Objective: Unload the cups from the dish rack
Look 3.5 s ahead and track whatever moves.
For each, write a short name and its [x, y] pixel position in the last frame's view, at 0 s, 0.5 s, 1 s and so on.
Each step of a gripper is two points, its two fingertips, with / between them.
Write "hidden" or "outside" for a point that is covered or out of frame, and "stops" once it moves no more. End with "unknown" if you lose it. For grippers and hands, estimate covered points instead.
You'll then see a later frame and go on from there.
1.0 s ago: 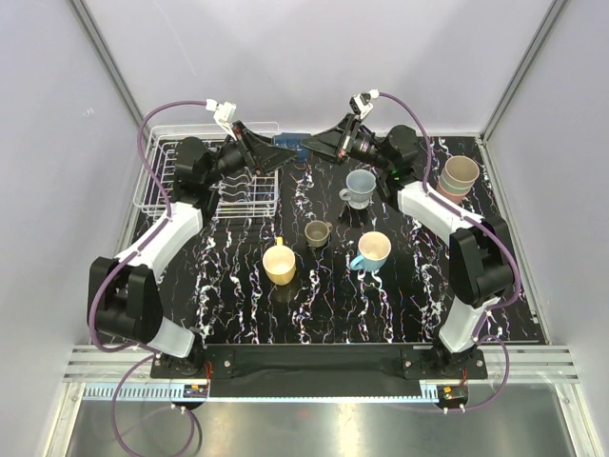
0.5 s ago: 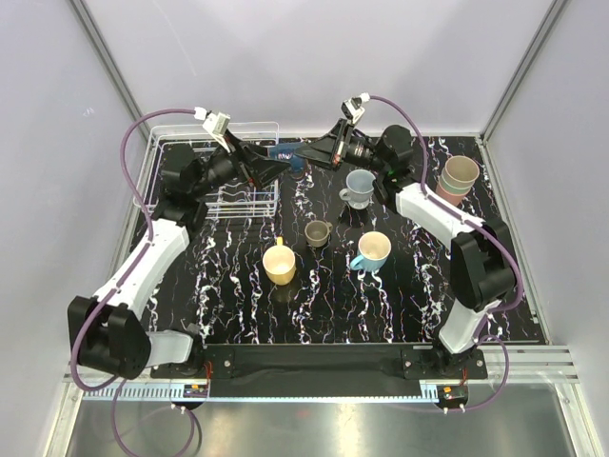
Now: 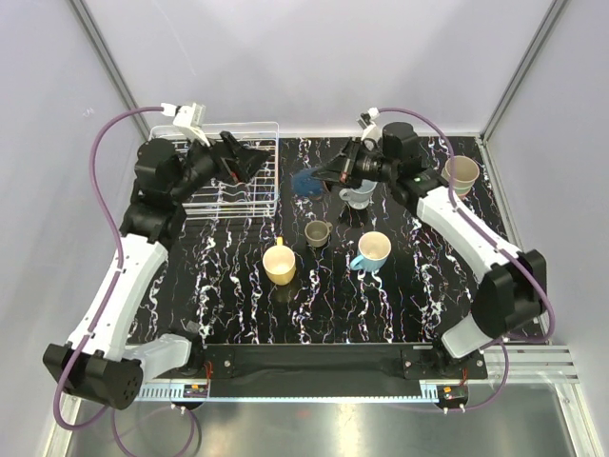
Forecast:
dark blue mug: [308, 183] [395, 227] [439, 262] [442, 269] stops
robot's left gripper: [242, 147]/[269, 152] [226, 174]/[255, 170] [227, 189]/[256, 186] [226, 192]/[255, 190] [225, 194]/[254, 192] [230, 190]/[257, 193] [227, 180]/[253, 195] [227, 181]/[253, 197]
robot's right gripper: [314, 176]/[314, 176] [403, 212]/[403, 212] [433, 254]/[433, 254] [435, 262]/[435, 262] [430, 255]/[442, 262] [419, 196]/[449, 214] [404, 183]/[432, 189] [395, 185]/[420, 190]

